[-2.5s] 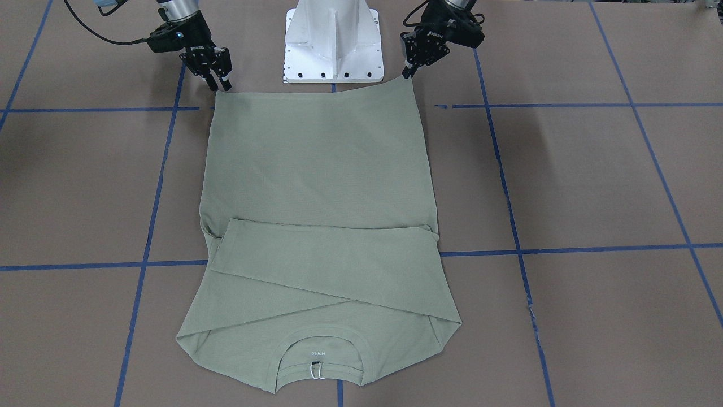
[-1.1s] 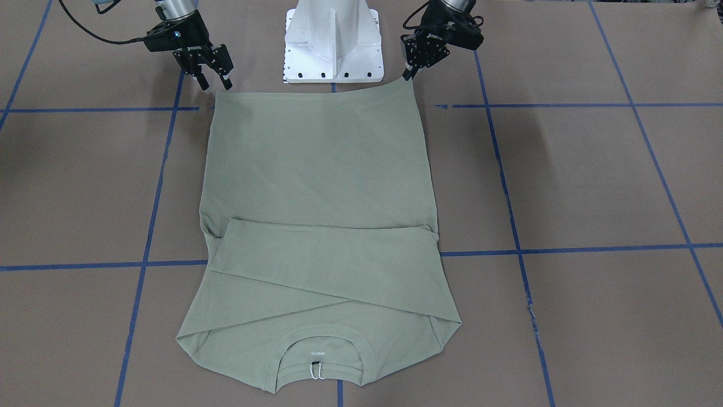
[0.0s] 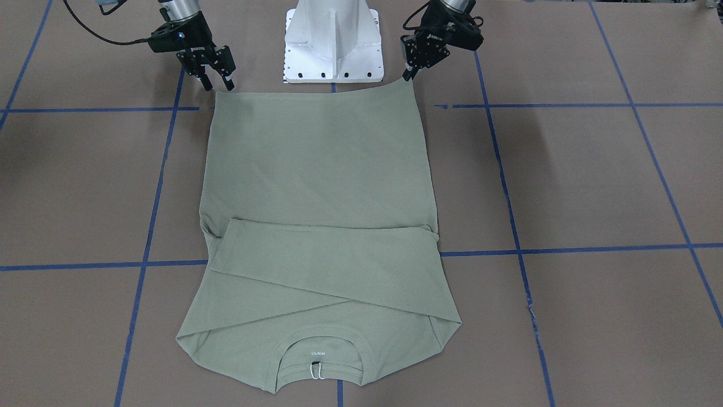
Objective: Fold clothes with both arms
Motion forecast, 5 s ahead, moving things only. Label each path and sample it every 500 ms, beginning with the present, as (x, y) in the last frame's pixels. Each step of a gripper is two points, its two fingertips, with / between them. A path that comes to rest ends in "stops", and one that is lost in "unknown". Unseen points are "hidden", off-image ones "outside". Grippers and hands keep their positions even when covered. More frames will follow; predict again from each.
light green T-shirt: (320, 235) (320, 235) (320, 234) (320, 219) (320, 209) (323, 220) (326, 232) (329, 242) stops
robot's left gripper: (406, 81)/(405, 81) (406, 81)/(405, 81) (406, 81)/(405, 81) (406, 77)/(405, 76) (413, 14)/(411, 14) (414, 48)/(413, 47) (438, 141)/(437, 141) (452, 207)/(451, 207) (459, 257)/(457, 257) (470, 283)/(468, 283) (472, 288)/(470, 288)
robot's right gripper: (232, 90)/(211, 91) (230, 93)/(213, 93) (223, 95)/(220, 95) (220, 88)/(219, 88) (210, 37)/(209, 37) (222, 72)/(221, 72) (209, 169)/(208, 168) (197, 237)/(196, 237) (192, 287)/(191, 287) (193, 298)/(192, 298) (192, 300)/(190, 300)

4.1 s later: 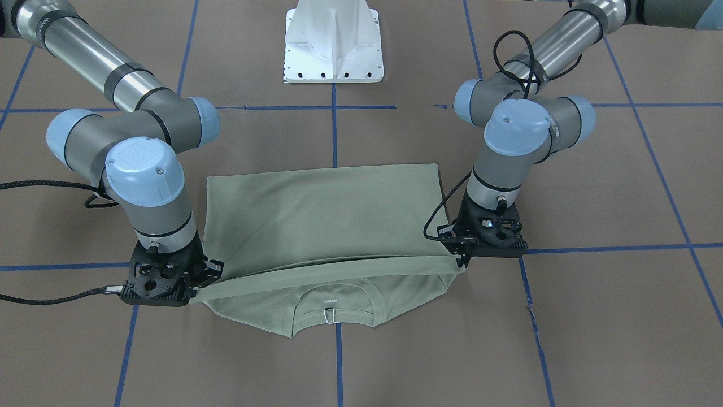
light green T-shirt: (328, 244) (329, 245) (330, 246) (330, 246) (330, 246) (330, 246) (330, 246) (330, 246) (336, 245) (371, 254) (423, 277)
robot's left gripper: (461, 264)/(460, 264) (471, 286)/(470, 286) (475, 288)/(465, 288) (485, 266)/(443, 259) (475, 210)/(438, 203) (445, 183)/(421, 181) (439, 181)/(421, 180) (437, 180)/(420, 179) (433, 177)/(432, 177) (500, 214)/(499, 214) (568, 315)/(567, 315)
robot's right gripper: (192, 292)/(191, 292) (193, 299)/(192, 299) (196, 301)/(187, 301) (206, 302)/(162, 305) (199, 302)/(147, 307) stops

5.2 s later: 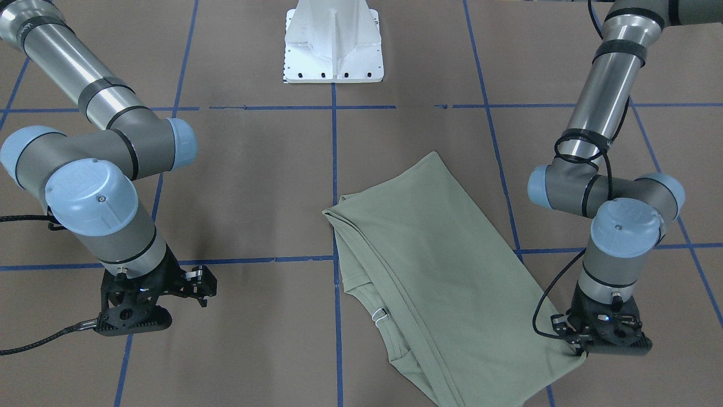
robot's left gripper: (580, 350)/(579, 350) (590, 358)/(563, 354) (599, 330)/(552, 318) (600, 325)/(555, 313) stops
robot's right gripper: (203, 302)/(150, 308) (250, 297)/(199, 299) (336, 294)/(295, 289) (367, 279)/(337, 275) (364, 278)/(338, 276) (363, 277)/(339, 275) (364, 276)/(339, 274) (364, 275)/(340, 273) (364, 274)/(342, 272) stops

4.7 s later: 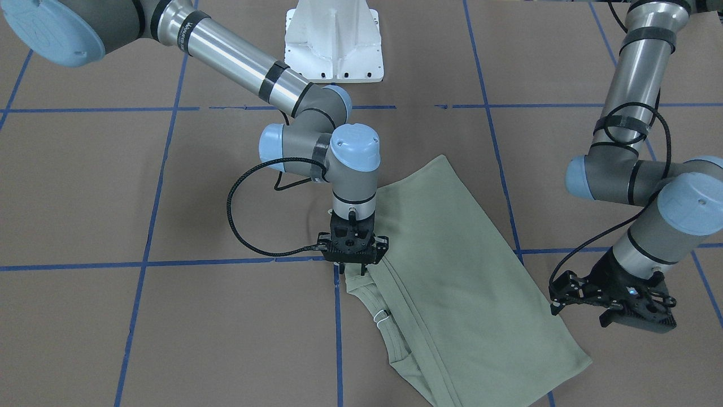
light green T-shirt: (454, 288) (439, 285) (425, 282) (403, 273) (362, 246) (334, 227) stops
robot's right gripper: (362, 273)/(342, 272) (354, 273)/(352, 273) (348, 263)/(347, 263) (301, 217)/(300, 217) (267, 164)/(267, 164) (267, 154)/(263, 154) (310, 158)/(277, 161) (318, 147)/(283, 155) (297, 129)/(269, 140) (290, 128)/(272, 135) (281, 132)/(274, 135)

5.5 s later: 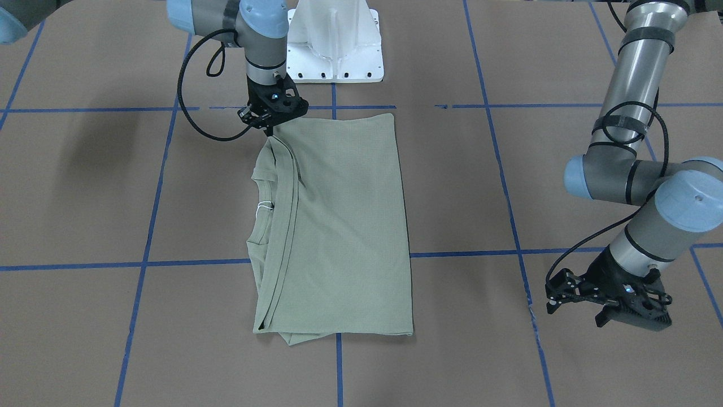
robot's left gripper: (594, 323)/(549, 310) (593, 323)/(548, 310) (591, 322)/(546, 309) (550, 287)/(509, 278) (459, 189)/(427, 183) (415, 125)/(388, 120) (400, 114)/(375, 111) (391, 119)/(368, 116) (390, 119)/(368, 116) (384, 116)/(367, 114) (382, 115)/(367, 113)
robot's right gripper: (270, 134)/(269, 134) (250, 120)/(250, 120) (265, 112)/(256, 113) (284, 131)/(246, 136) (285, 142)/(246, 146) stops

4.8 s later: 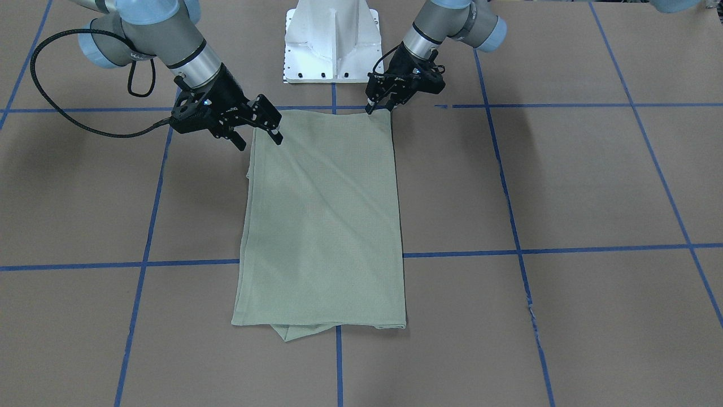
light green T-shirt: (323, 223) (323, 223) (323, 223) (323, 223) (323, 223) (323, 223) (323, 222) (323, 220) (323, 219) (326, 198) (329, 171)
robot's left gripper: (384, 115)/(367, 113) (383, 115)/(368, 113) (387, 117)/(369, 115) (381, 117)/(372, 116) (375, 115)/(374, 115) (374, 113)/(373, 113) (375, 113)/(374, 113) (374, 112)/(373, 112) (372, 107)/(371, 107) (370, 45)/(369, 45) (379, 52)/(378, 52)
robot's right gripper: (280, 143)/(246, 149) (280, 143)/(246, 149) (280, 143)/(246, 149) (277, 148)/(245, 149) (281, 132)/(253, 121) (296, 128)/(270, 115) (300, 128)/(275, 115) (292, 128)/(284, 123) (289, 125)/(287, 124) (283, 78)/(281, 77) (284, 83)/(282, 82)

